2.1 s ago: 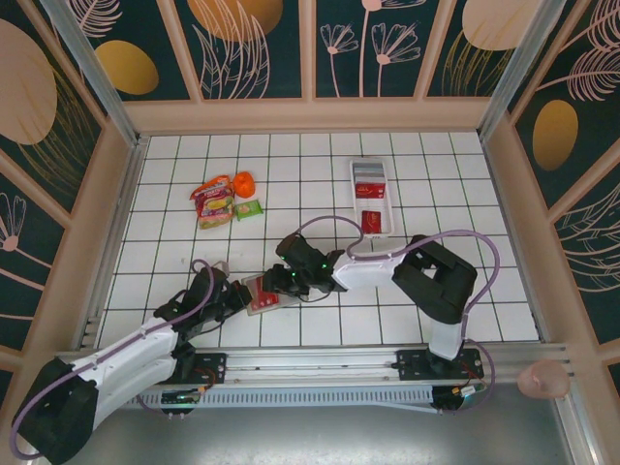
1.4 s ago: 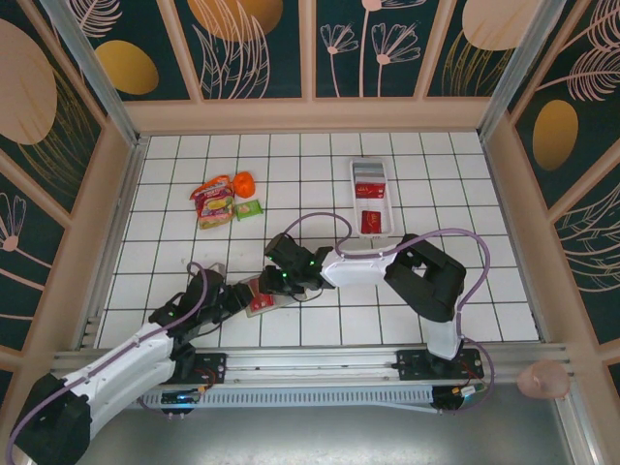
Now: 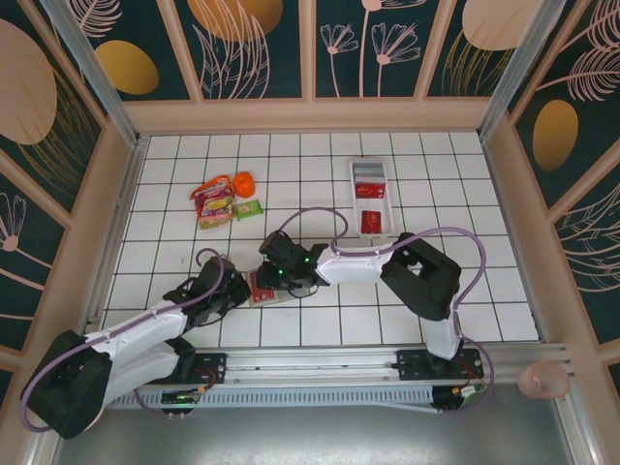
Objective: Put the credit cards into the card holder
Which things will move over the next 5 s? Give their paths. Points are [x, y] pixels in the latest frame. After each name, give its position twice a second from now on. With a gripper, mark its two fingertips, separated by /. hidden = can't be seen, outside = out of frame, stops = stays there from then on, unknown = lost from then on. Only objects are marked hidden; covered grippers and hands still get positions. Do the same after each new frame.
robot's left gripper: [246, 289]/[246, 289] [237, 281]/[240, 279] [247, 282]/[248, 281] [245, 289]/[246, 289] [244, 288]/[244, 288] [229, 275]/[229, 274] [249, 268]/[250, 268] [249, 280]/[250, 280] stops
robot's right gripper: [262, 282]/[273, 282] [270, 268]/[284, 268] [279, 289]/[298, 290] [274, 288]/[292, 288] [259, 283]/[276, 284] [253, 285]/[261, 286] [258, 288]/[260, 289] [259, 292]/[263, 293] [309, 221]/[317, 215] [366, 197]/[373, 175] [369, 190]/[370, 168]

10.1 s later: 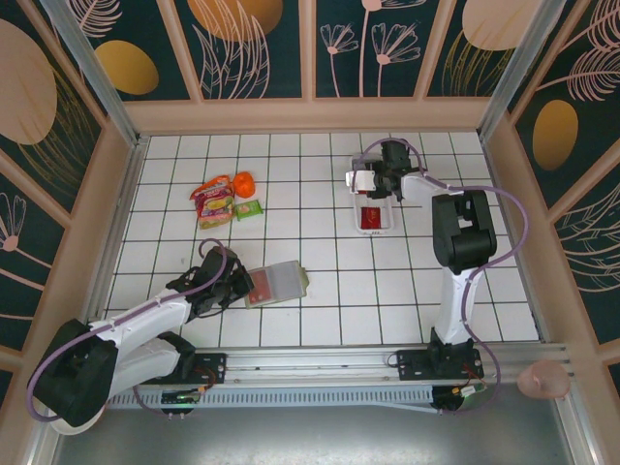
red credit card: [369, 188] [370, 182] [370, 176] hidden [291, 268] [284, 272] [278, 275] [276, 277] [273, 279] [269, 285] [264, 287]
white tray of cards: [371, 195] [371, 188] [372, 181] stops
robot's right gripper: [368, 187]/[367, 173] [369, 182]/[368, 175] [371, 180]/[371, 179] [365, 173]/[366, 172] [304, 232]/[304, 232] [288, 277]/[289, 277] [285, 273]/[285, 273] [281, 274]/[282, 274] [278, 276]/[279, 277] [276, 282]/[276, 282] [268, 285]/[269, 285]

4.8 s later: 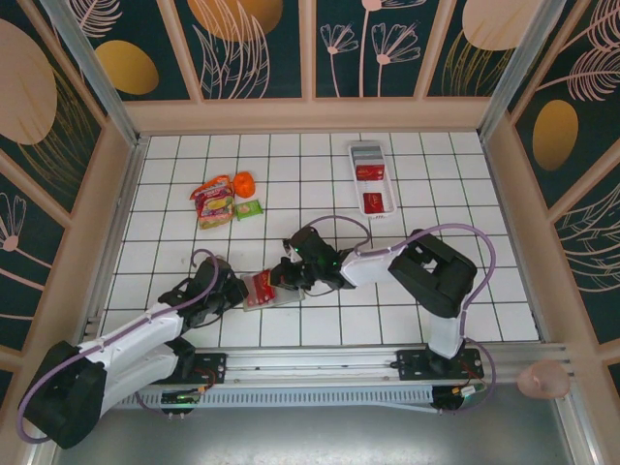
open card holder with clear sleeves: [272, 289] [275, 290] [278, 291] [281, 291] [284, 291] stops
robot's left gripper: [240, 291]/[244, 289] [243, 290]/[244, 290] [246, 292]/[247, 292] [255, 295]/[256, 294] [245, 286]/[249, 283] [255, 277]/[256, 276] [264, 286]/[264, 285] [262, 291]/[263, 291] [257, 288]/[257, 287] [248, 275]/[249, 275] [264, 265]/[264, 265]
robot's right gripper: [270, 283]/[271, 283] [262, 287]/[271, 290] [259, 290]/[267, 292] [271, 281]/[286, 283] [286, 283]/[305, 284] [296, 293]/[312, 294] [292, 296]/[309, 296] [282, 293]/[299, 294] [269, 290]/[283, 292] [265, 290]/[277, 292] [265, 292]/[275, 294]

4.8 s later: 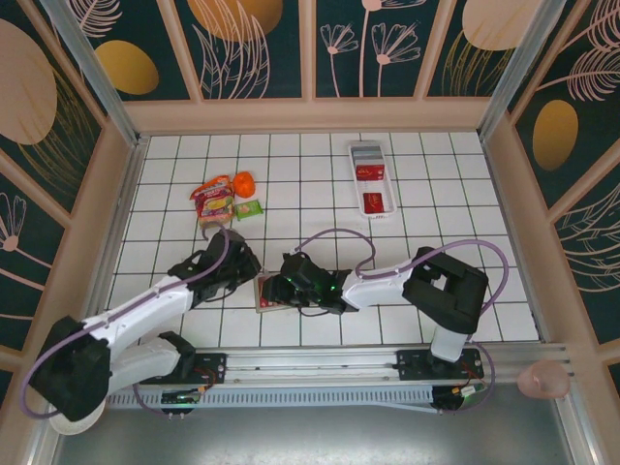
robot's left gripper: [255, 265]/[256, 265] [268, 274]/[269, 274] [266, 275]/[267, 275] [265, 274]/[265, 274] [262, 270]/[263, 270] [265, 275]/[265, 275] [264, 283]/[264, 283] [263, 279]/[263, 279] [264, 286]/[264, 286] stops
robot's right gripper: [265, 292]/[275, 294] [265, 292]/[275, 294] [259, 294]/[272, 294] [281, 293]/[282, 293] [277, 296]/[278, 296] [269, 299]/[270, 299] [264, 289]/[273, 286] [321, 217]/[337, 198] [372, 178]/[379, 156] [371, 173]/[371, 151] [370, 177]/[369, 157]

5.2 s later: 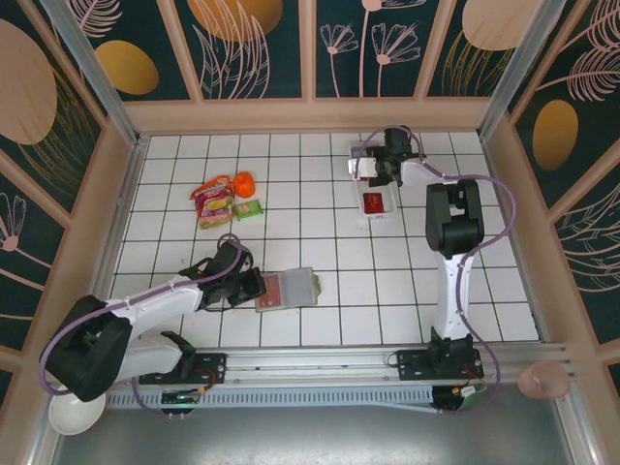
white tray of cards: [372, 179] [372, 178] [372, 177] [372, 177] [372, 177] [372, 176] [372, 175] [372, 171] [372, 165] stops
robot's right gripper: [369, 177]/[367, 158] [369, 174]/[367, 159] [370, 172]/[368, 160] [370, 168]/[369, 158] [371, 174]/[368, 151] [370, 174]/[368, 155] [369, 168]/[368, 158] [370, 162]/[370, 161] [372, 168]/[372, 168] [374, 165]/[374, 165] [374, 155]/[374, 154]

